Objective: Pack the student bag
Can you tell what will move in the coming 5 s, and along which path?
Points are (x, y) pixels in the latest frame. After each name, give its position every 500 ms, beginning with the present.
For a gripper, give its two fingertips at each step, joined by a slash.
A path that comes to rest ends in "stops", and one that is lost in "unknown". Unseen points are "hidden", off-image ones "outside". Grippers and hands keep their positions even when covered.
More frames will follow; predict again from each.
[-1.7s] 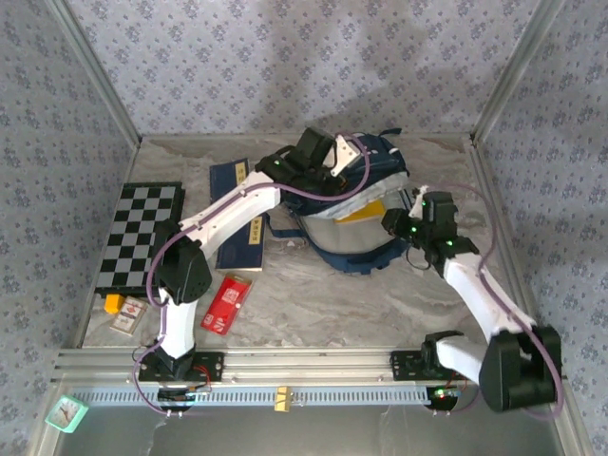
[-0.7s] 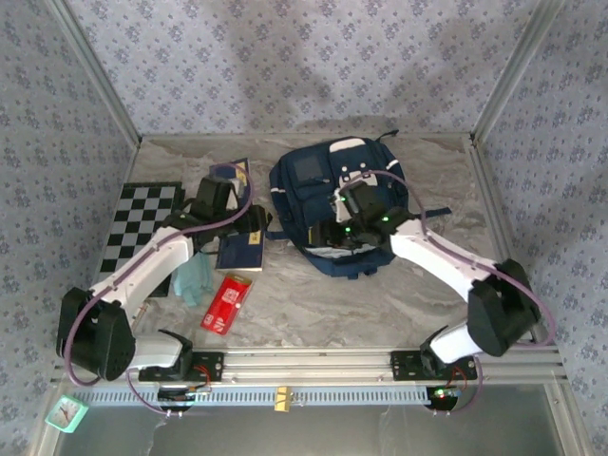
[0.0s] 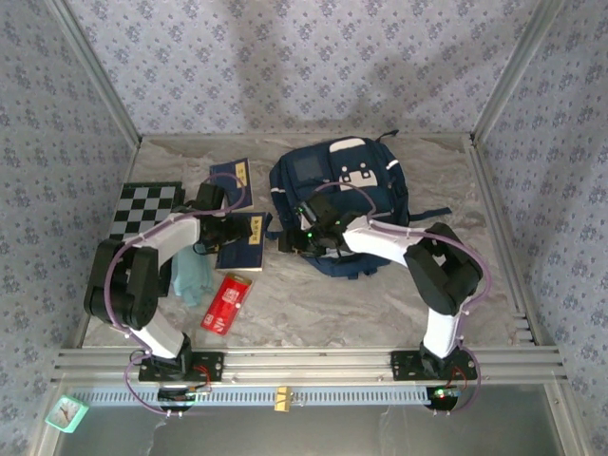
navy backpack: (339, 205) (350, 197) (356, 192) stops
blue book with yellow label: (242, 241) (251, 240) (256, 239) (256, 239) (256, 239) (255, 239) (254, 238) (254, 238) (257, 232) (263, 223) (265, 213)
robot's left gripper: (223, 243)/(246, 234) (229, 245)/(253, 235) (228, 246)/(250, 235) (232, 250)/(248, 242) (233, 253)/(247, 245) (233, 253)/(246, 246) (233, 253)/(247, 246) (233, 252)/(247, 246) (231, 250)/(247, 243) (227, 235)/(246, 221) (242, 230)/(255, 208)
robot's right gripper: (282, 247)/(297, 249) (287, 235)/(301, 238) (291, 235)/(303, 237) (273, 249)/(285, 251) (264, 247)/(278, 249) (262, 244)/(276, 247) (261, 237)/(269, 240) (264, 238)/(268, 239) (267, 235)/(267, 235) (273, 219)/(273, 219) (278, 207)/(279, 207)

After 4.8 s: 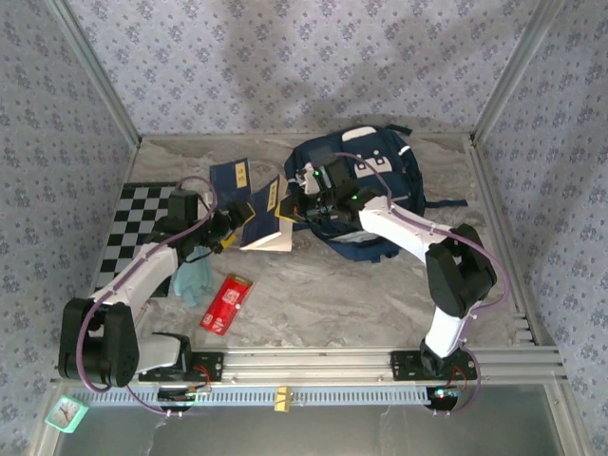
blue book with yellow label: (266, 217) (265, 207) (263, 198) (271, 190) (276, 185) (290, 190) (339, 201) (385, 213) (418, 226) (416, 227) (405, 226)
robot's left gripper: (235, 235)/(252, 214) (247, 220)/(254, 205) (254, 212)/(256, 209) (264, 205)/(265, 203) (268, 202)/(269, 200) (271, 205)/(273, 203) (268, 218)/(287, 219) (323, 212)/(341, 227) (357, 217)/(370, 237) (374, 226)/(377, 230) (365, 223)/(365, 223)
robot's right gripper: (278, 213)/(278, 213) (282, 204)/(282, 204) (286, 207)/(287, 207) (289, 211)/(302, 224) (291, 198)/(295, 208) (298, 206)/(298, 207) (348, 215)/(349, 216) (402, 234)/(403, 235) (425, 240)/(426, 242) (426, 239)/(427, 240) (424, 235)/(425, 236)

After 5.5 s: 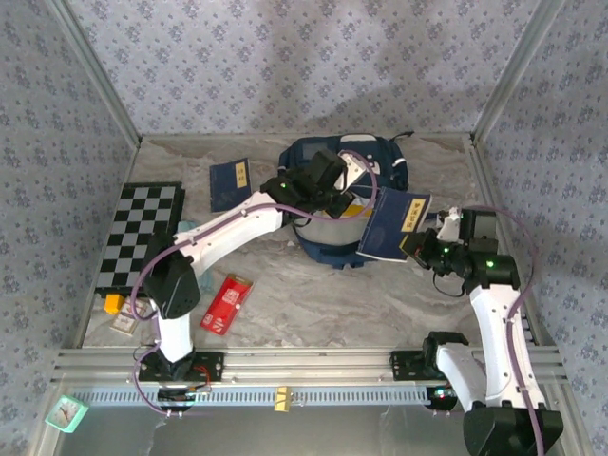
navy backpack: (344, 198) (343, 200) (341, 203) (340, 206) (339, 207) stops
blue book with yellow label: (394, 225) (379, 219) (364, 214) (350, 208) (349, 210) (347, 208) (344, 198) hidden hidden hidden hidden
robot's left gripper: (345, 192)/(345, 192) (342, 183)/(343, 183) (342, 177)/(343, 177) (339, 177)/(339, 177) (337, 177)/(338, 178) (337, 179)/(337, 179) (336, 184)/(336, 184) (314, 209)/(330, 215) (232, 210)/(256, 206) (214, 197)/(239, 189) (211, 200)/(238, 192)
robot's right gripper: (402, 245)/(403, 246) (420, 252)/(422, 253) (373, 237)/(374, 238) (356, 220)/(357, 221) (366, 224)/(376, 231) (359, 244)/(360, 245) (362, 226)/(367, 228) (370, 227)/(383, 231) (314, 220)/(329, 222) (275, 221)/(290, 222) (282, 223)/(297, 223)

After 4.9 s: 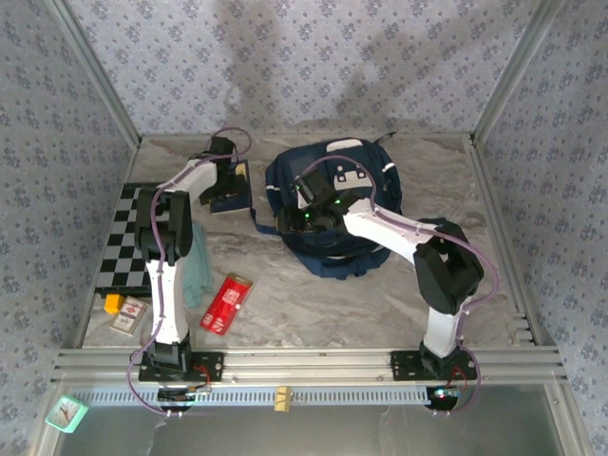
blue book with yellow label: (230, 187) (234, 204) (238, 221) (240, 231) stops
robot's left gripper: (212, 200)/(239, 192) (215, 214)/(240, 208) (216, 246)/(243, 240) (208, 237)/(233, 229) (215, 236)/(236, 227) (226, 252)/(245, 245) (221, 254)/(238, 247) stops
robot's right gripper: (282, 224)/(297, 225) (285, 223)/(300, 224) (278, 230)/(291, 231) (259, 231)/(271, 233) (258, 234)/(270, 237) (259, 226)/(272, 229) (257, 229)/(269, 232) (254, 231)/(265, 233) (250, 225)/(258, 227) (255, 229)/(259, 230) (255, 227)/(256, 227)

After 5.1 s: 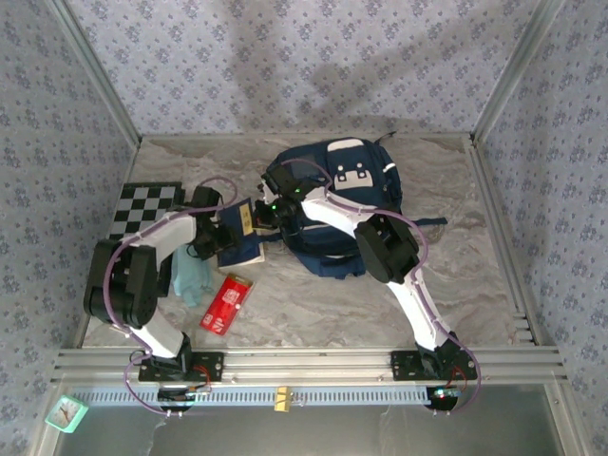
blue book with yellow label: (238, 234) (238, 186) (260, 181) (290, 190) (302, 207) (305, 215) (304, 218) (309, 221) (312, 209) (316, 198) (322, 193)
robot's left gripper: (216, 253)/(232, 246) (189, 224)/(212, 211) (212, 201)/(228, 185) (250, 201)/(264, 185) (273, 210)/(285, 195) (275, 221)/(286, 206) (285, 230)/(295, 219) (290, 221)/(293, 217) (292, 216)/(293, 215) (307, 191)/(308, 189) (308, 189)/(309, 188)
robot's right gripper: (255, 226)/(255, 226) (250, 182)/(250, 182) (275, 165)/(275, 165) (303, 178)/(304, 178) (318, 201)/(319, 201) (319, 207)/(319, 208) (322, 214)/(322, 214) (328, 220)/(330, 222) (332, 214)/(345, 223) (333, 200)/(346, 218) (341, 186)/(345, 200)

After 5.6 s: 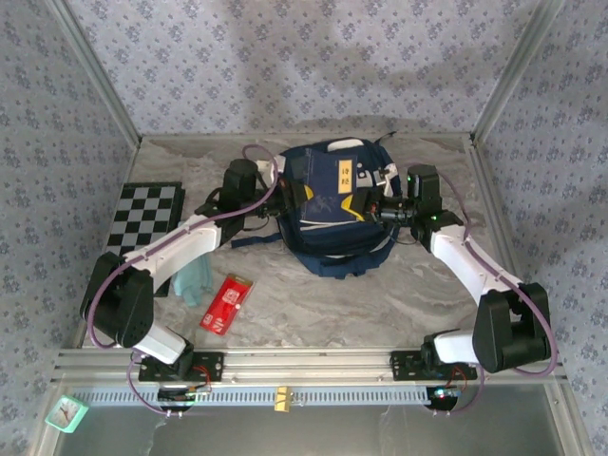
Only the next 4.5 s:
blue book with yellow label: (329, 187) (376, 194) (392, 203) (408, 212) (408, 216) (384, 212) (360, 208) (345, 204) (342, 200) (340, 197)
robot's left gripper: (310, 195)/(311, 194) (305, 201)/(322, 207) (331, 212)/(349, 236) (342, 218)/(354, 238) (348, 221)/(348, 221) (336, 177)/(336, 177) (333, 180)/(334, 181) (332, 182)/(333, 183) (333, 184)/(333, 184) (330, 193)/(338, 196)
robot's right gripper: (344, 205)/(344, 205) (384, 208)/(385, 209) (418, 225)/(419, 227) (417, 228)/(417, 229) (424, 233)/(425, 234) (390, 236)/(392, 237) (352, 218)/(354, 221) (357, 224)/(370, 233) (350, 225)/(352, 226) (366, 230)/(375, 235)

